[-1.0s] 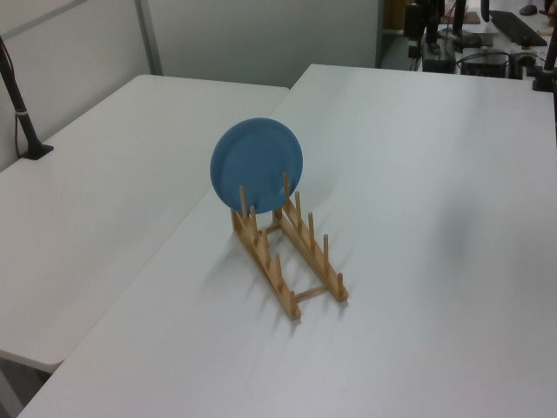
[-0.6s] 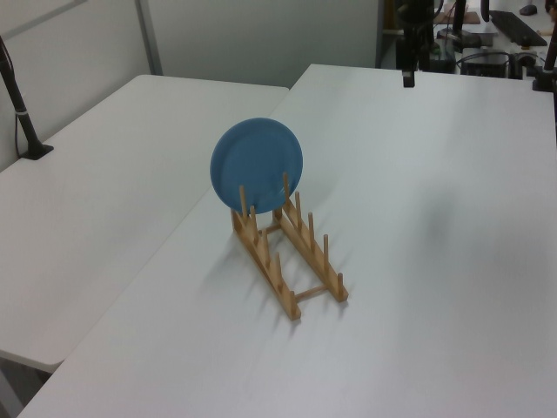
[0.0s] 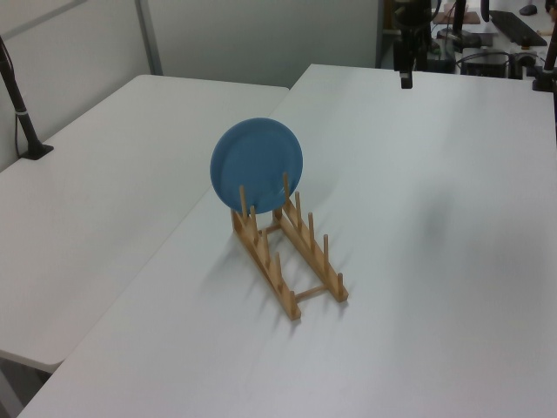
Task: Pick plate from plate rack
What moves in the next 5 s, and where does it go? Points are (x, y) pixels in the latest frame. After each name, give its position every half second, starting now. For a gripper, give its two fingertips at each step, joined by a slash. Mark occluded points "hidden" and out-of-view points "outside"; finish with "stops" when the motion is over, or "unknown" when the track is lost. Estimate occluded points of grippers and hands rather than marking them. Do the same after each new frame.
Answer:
blue plate: (257, 165) (257, 165) (257, 165) (257, 165) (257, 165) (257, 165) (257, 165) (257, 165) (256, 165) (253, 163) (240, 142)
gripper: (417, 72)/(402, 89) (411, 73)/(394, 89) (400, 82)/(383, 99) (396, 80)/(377, 98) (371, 65)/(353, 83) (320, 56)/(306, 81) (284, 92)/(269, 121) (271, 109)/(260, 133) (265, 111)/(259, 126) (261, 115)/(259, 120) (257, 100)/(256, 103)

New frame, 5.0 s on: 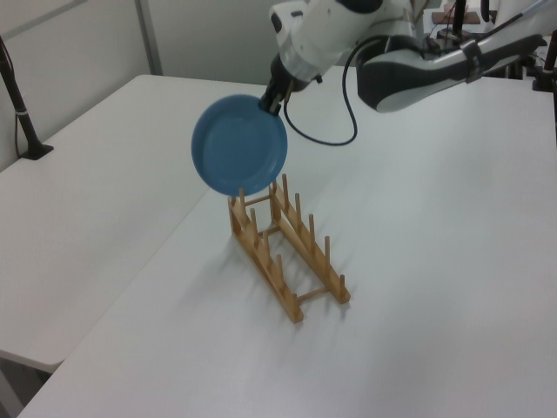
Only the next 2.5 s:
blue plate: (239, 145) (243, 89) (299, 92) (376, 144) (404, 169) (408, 173)
gripper: (258, 102)/(256, 105) (268, 50)/(266, 53) (320, 60)/(318, 60) (392, 120)/(391, 121) (415, 150)/(415, 151) (419, 130)/(412, 141)

